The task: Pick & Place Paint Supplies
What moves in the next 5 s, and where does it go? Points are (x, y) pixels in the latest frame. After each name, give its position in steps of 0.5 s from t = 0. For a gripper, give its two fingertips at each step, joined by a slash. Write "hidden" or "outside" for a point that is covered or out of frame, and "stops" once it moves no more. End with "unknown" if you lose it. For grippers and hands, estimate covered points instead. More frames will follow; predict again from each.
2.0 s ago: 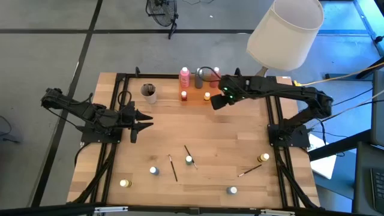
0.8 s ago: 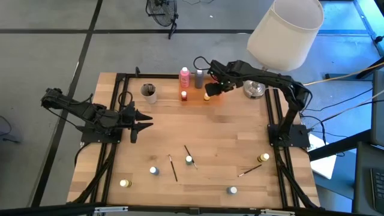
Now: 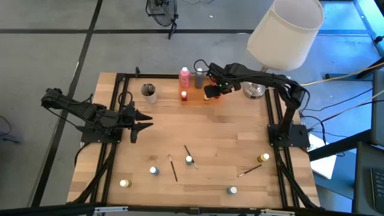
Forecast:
robot's left gripper: (153, 119)/(154, 124) (153, 119)/(154, 124) (153, 119)/(154, 124) (153, 119)/(153, 124) (153, 119)/(153, 124) (153, 119)/(153, 124) (152, 119)/(153, 124) (152, 119)/(153, 124) (152, 119)/(153, 124) (152, 130)/(152, 134) (152, 140)/(149, 143)
robot's right gripper: (216, 94)/(221, 93) (216, 97)/(220, 96) (216, 97)/(220, 96) (216, 99)/(220, 98) (214, 100)/(219, 98) (213, 100)/(218, 98) (211, 101)/(219, 99) (214, 97)/(222, 95) (213, 93)/(222, 90) (211, 98)/(219, 93) (205, 130)/(212, 123)

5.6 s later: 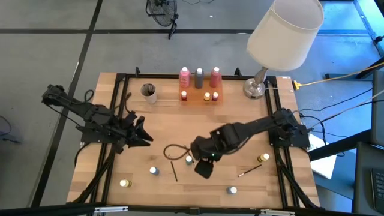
robot's left gripper: (154, 141)/(151, 145) (154, 133)/(151, 139) (166, 145)/(162, 150) (168, 152)/(163, 155) (171, 152)/(166, 155) stops
robot's right gripper: (203, 166)/(208, 157) (210, 170)/(215, 160) (220, 167)/(225, 157) (220, 166)/(225, 156) (220, 166)/(227, 156) stops

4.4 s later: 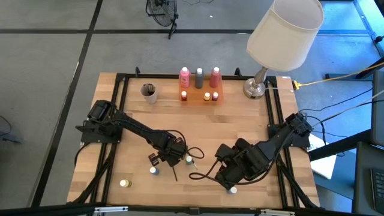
black-handled paintbrush: (173, 168) (173, 168) (173, 168) (176, 167) (177, 166) (172, 161) (171, 157) (171, 147) (164, 136) (159, 129) (152, 112)
robot's left gripper: (172, 155)/(169, 157) (172, 155)/(168, 157) (171, 155)/(169, 156) (171, 155)/(170, 155) (170, 155)/(170, 155) (166, 150)/(166, 150) (162, 147)/(162, 147) (158, 138)/(158, 138) (147, 125)/(147, 125) (147, 122)/(147, 122) (145, 108)/(145, 108)
robot's right gripper: (222, 167)/(228, 157) (223, 167)/(229, 157) (223, 167)/(229, 157) (222, 166)/(228, 157) (222, 166)/(228, 156) (221, 165)/(227, 155) (221, 163)/(227, 153) (219, 159)/(225, 149) (218, 156)/(223, 146) (218, 156)/(222, 144) (218, 146)/(223, 136)

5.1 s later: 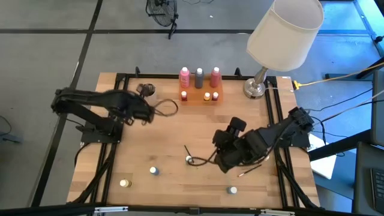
black-handled paintbrush: (151, 109) (142, 88) (143, 87) (146, 87) hidden hidden hidden hidden hidden hidden (148, 91)
robot's left gripper: (143, 102)/(143, 102) (125, 78)/(125, 78) (126, 71)/(126, 71) (132, 74)/(132, 74) (135, 77)/(135, 77) (136, 80)/(136, 80) (141, 83)/(139, 84) (144, 79)/(142, 81) (144, 96)/(143, 100) (146, 112)/(144, 119) (142, 125)/(143, 132)
robot's right gripper: (217, 143)/(222, 133) (215, 128)/(220, 118) (214, 121)/(218, 111) (215, 122)/(220, 113) (215, 124)/(220, 114) (215, 124)/(220, 114) (214, 124)/(219, 115) (214, 124)/(219, 115) (213, 126)/(218, 117) (211, 133)/(216, 124) (214, 146)/(218, 136)

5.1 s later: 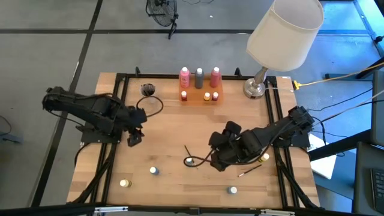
robot's left gripper: (142, 128)/(144, 135) (156, 132)/(157, 140) (149, 138)/(148, 147) (146, 133)/(146, 141) (148, 130)/(148, 138) (147, 132)/(146, 141) (144, 131)/(143, 140) (143, 130)/(142, 138) stops
robot's right gripper: (214, 148)/(218, 138) (213, 162)/(217, 152) (195, 158)/(196, 146) (191, 160)/(192, 149) (188, 163)/(190, 153) (186, 165)/(189, 156) (188, 163)/(190, 155) (188, 159)/(189, 154) (188, 159)/(190, 155) (187, 161)/(189, 156) (184, 159)/(186, 155)

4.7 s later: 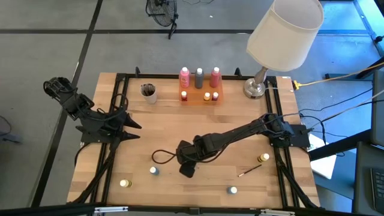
robot's left gripper: (142, 129)/(140, 137) (142, 129)/(140, 137) (143, 123)/(142, 132) (141, 119)/(141, 128) (140, 116)/(140, 125) (137, 110)/(139, 119) (133, 98)/(135, 106) stops
robot's right gripper: (187, 161)/(189, 157) (184, 151)/(186, 146) (191, 116)/(194, 113) (204, 91)/(208, 88) (209, 83)/(213, 80) (224, 73)/(228, 70) (223, 85)/(227, 83) (218, 80)/(222, 79) (217, 83)/(221, 82) (217, 87)/(221, 86) (218, 87)/(222, 86)

